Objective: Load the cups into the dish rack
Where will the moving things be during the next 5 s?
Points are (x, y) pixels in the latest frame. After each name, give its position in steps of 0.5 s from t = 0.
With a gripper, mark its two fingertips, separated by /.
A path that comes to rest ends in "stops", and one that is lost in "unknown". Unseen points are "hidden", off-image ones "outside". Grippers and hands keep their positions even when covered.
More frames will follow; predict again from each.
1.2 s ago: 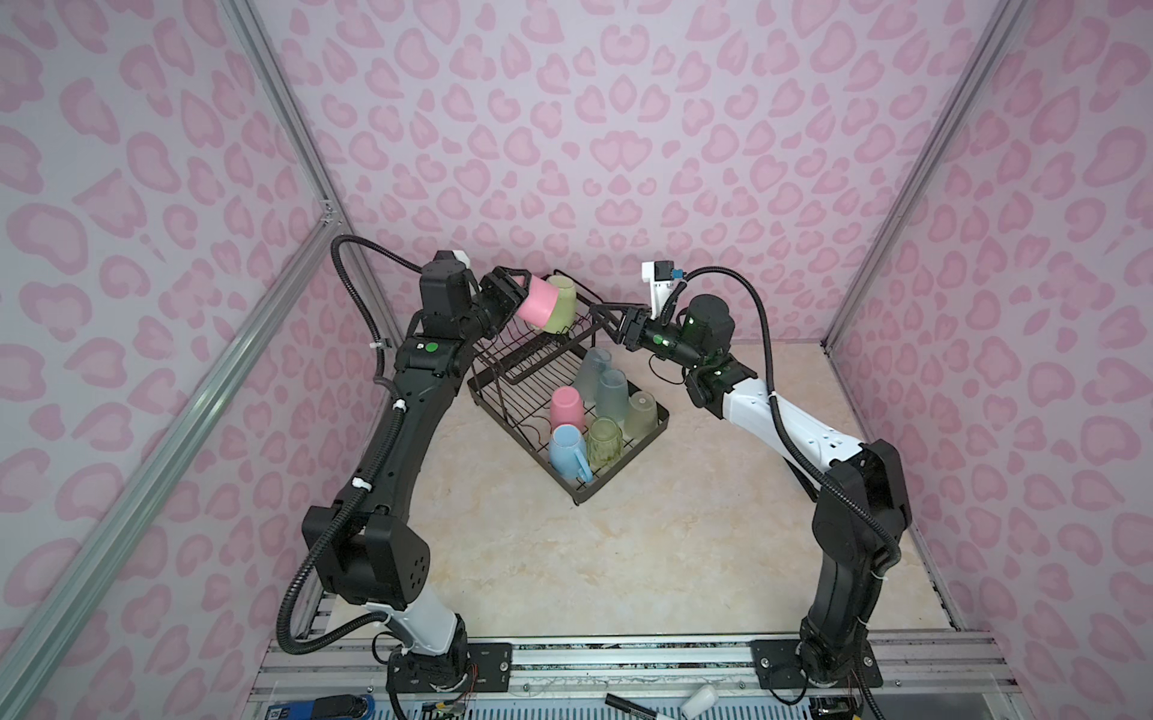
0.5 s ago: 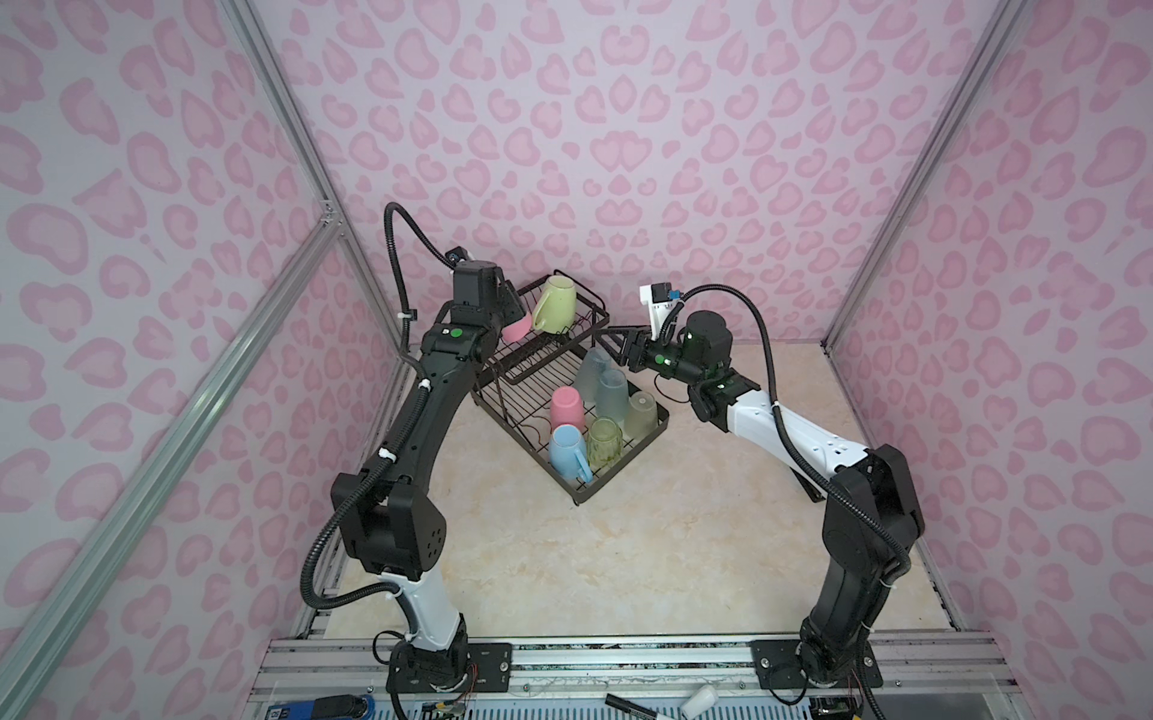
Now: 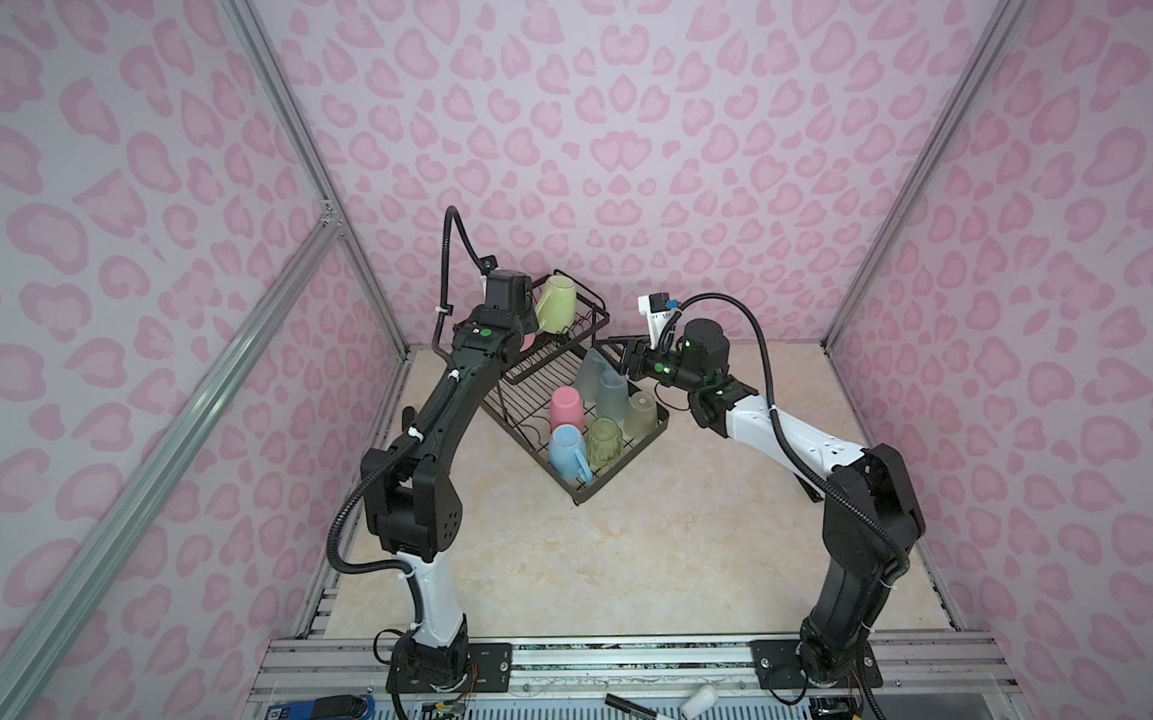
left gripper: (530, 317)/(504, 335) (531, 320)/(503, 335) (535, 322)/(506, 336) (521, 314)/(504, 334) (504, 305)/(501, 330) (477, 316)/(488, 344) (439, 373)/(457, 400) (444, 411)/(462, 436) (452, 434)/(471, 456) (454, 441)/(485, 439) (454, 437)/(485, 435)
right gripper: (600, 338)/(607, 358) (598, 340)/(607, 358) (601, 343)/(609, 361) (623, 348)/(632, 371) (648, 353)/(658, 382) (691, 366)/(697, 399) (760, 399)/(753, 428) (765, 420)/(758, 447) (761, 435)/(757, 461) stops

